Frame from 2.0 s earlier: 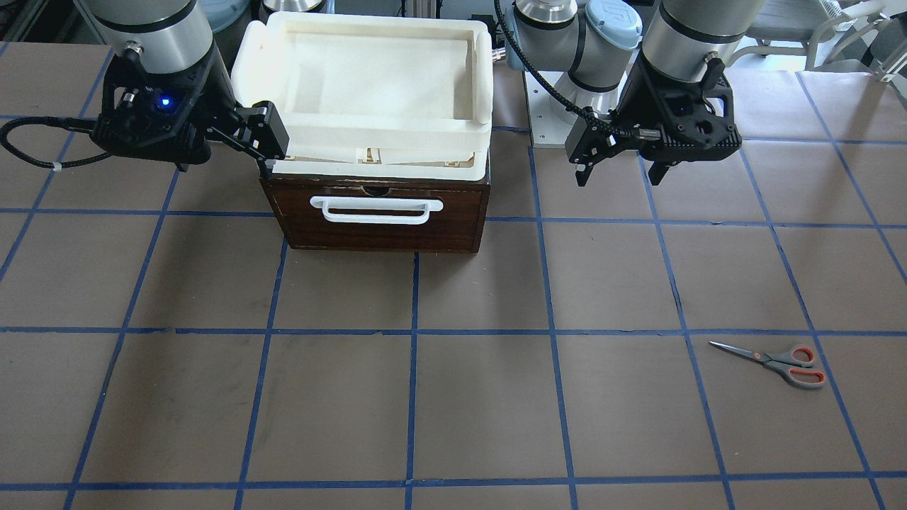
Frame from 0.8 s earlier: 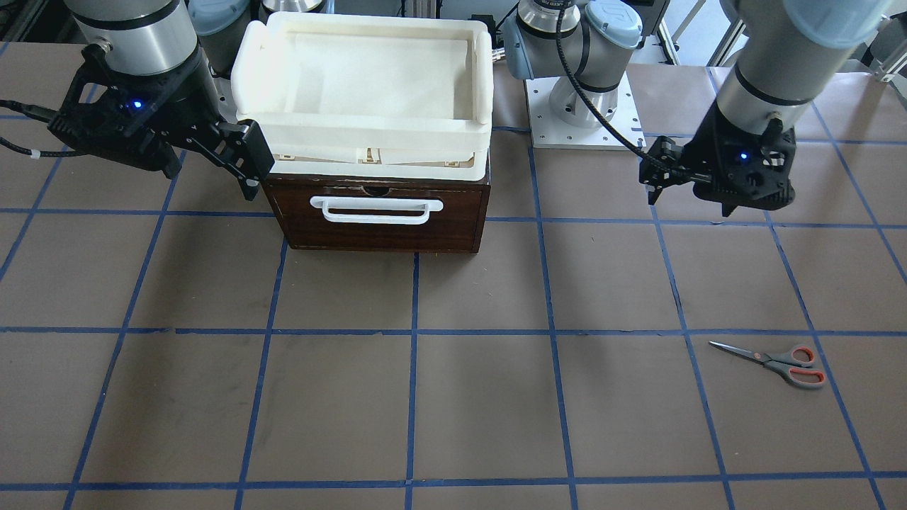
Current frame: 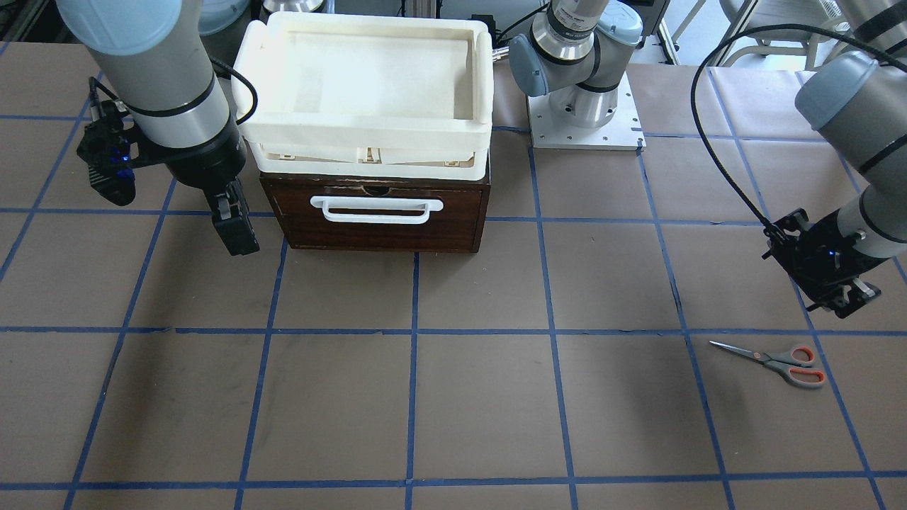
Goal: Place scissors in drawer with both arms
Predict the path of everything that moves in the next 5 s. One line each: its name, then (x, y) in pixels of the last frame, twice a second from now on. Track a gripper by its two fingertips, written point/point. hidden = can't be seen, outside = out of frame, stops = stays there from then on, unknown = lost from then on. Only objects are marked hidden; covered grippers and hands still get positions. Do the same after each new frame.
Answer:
scissors with orange-grey handles: (777, 363) (777, 363) (777, 363) (777, 363) (777, 363) (777, 363) (777, 363) (779, 363) (783, 362) (786, 357) (779, 343)
robot's left gripper: (805, 302)/(763, 256) (798, 366)/(773, 315) (803, 381)/(789, 331) (785, 385)/(783, 341) (775, 383)/(776, 342) (771, 381)/(771, 346) (769, 374)/(769, 355) (769, 373)/(769, 356) (775, 372)/(775, 355) (784, 367)/(782, 350) (775, 356)/(772, 338)
robot's right gripper: (252, 246)/(236, 188) (313, 268)/(308, 210) (358, 271)/(354, 216) (376, 270)/(376, 215) (375, 259)/(377, 205) stops

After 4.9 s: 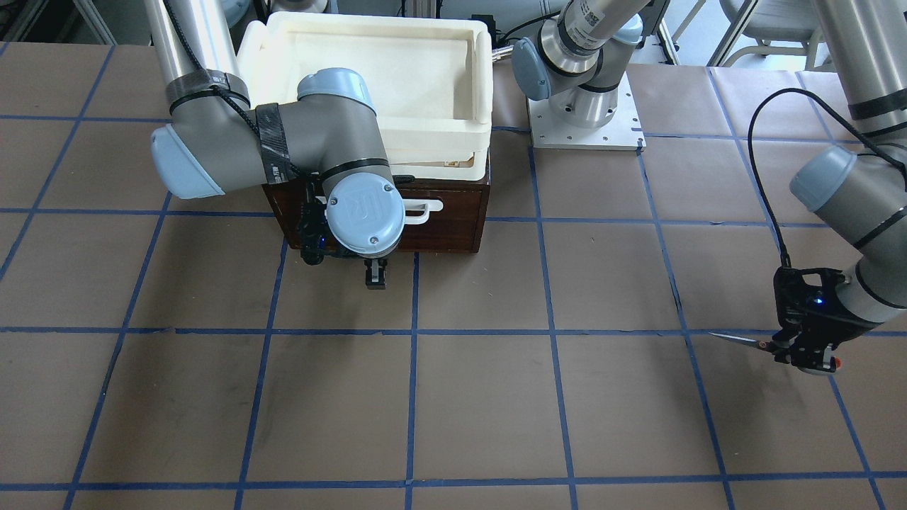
scissors with orange-grey handles: (782, 348) (763, 322) (744, 296) (724, 270) (708, 257) (692, 245) (679, 236) (672, 232) (665, 228) (661, 228) (656, 228)
wooden drawer with white handle: (378, 210) (377, 212) (376, 215) (374, 218) (373, 224) (372, 231) (371, 238) (369, 244) (367, 250) stops
robot's left gripper: (777, 360)/(775, 342) (761, 328)/(757, 309) (747, 303)/(743, 284) (725, 282)/(722, 262) (693, 258)/(689, 238) (683, 250)/(679, 231) (672, 245)/(668, 226) (663, 239)/(660, 219) stops
robot's right gripper: (375, 261)/(375, 210) (377, 274)/(376, 222) (376, 286)/(372, 234) (377, 300)/(370, 247) (380, 321)/(372, 268) (375, 332)/(368, 278) (370, 346)/(361, 290) (367, 358)/(358, 301) (364, 370)/(354, 313) (360, 381)/(350, 322) (353, 368)/(343, 308)

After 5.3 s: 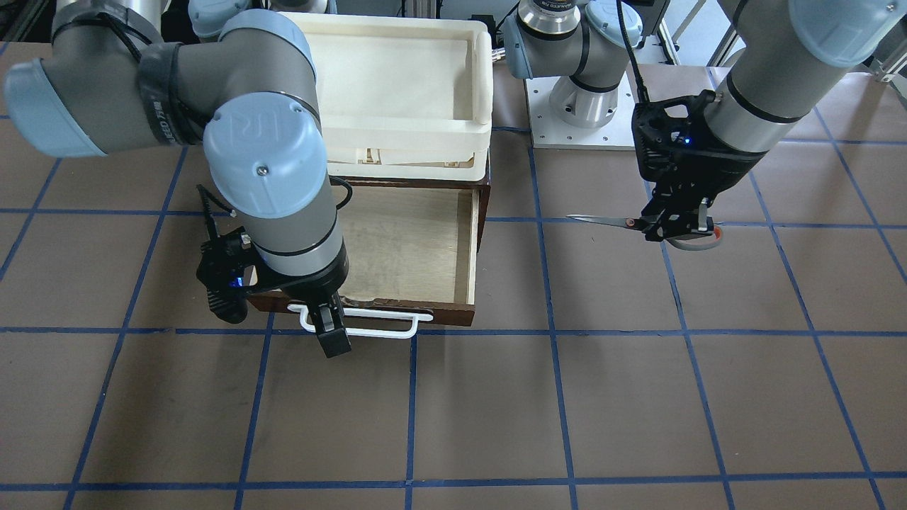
scissors with orange-grey handles: (653, 228) (567, 222) (507, 229) (450, 239) (431, 241) (415, 244) (405, 245) stops
robot's left gripper: (649, 237)/(645, 217) (560, 230)/(557, 210) (484, 237)/(482, 218) (445, 249)/(444, 230) (421, 249)/(421, 230) (408, 255)/(408, 237) (397, 254)/(398, 236) (397, 255)/(398, 237) (398, 254)/(399, 236) (399, 252)/(400, 234) (400, 259)/(400, 220)
robot's right gripper: (336, 339)/(320, 278) (249, 313)/(201, 264) (197, 265)/(120, 239) (181, 233)/(97, 214) (174, 222)/(83, 211) (174, 219)/(82, 208) (175, 217)/(83, 207) (175, 214)/(83, 203) (191, 211)/(101, 203) (212, 194)/(127, 189) (221, 188)/(139, 183)

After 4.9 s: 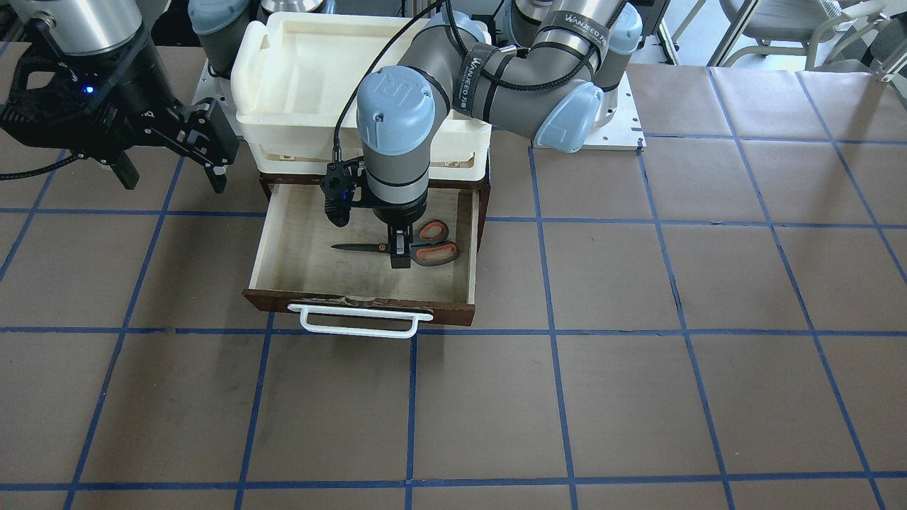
robot's left gripper: (400, 258)/(400, 224) (402, 257)/(399, 217) (495, 242)/(474, 195) (641, 223)/(588, 182) (678, 200)/(605, 185) (641, 179)/(574, 176) (632, 181)/(564, 179) stops

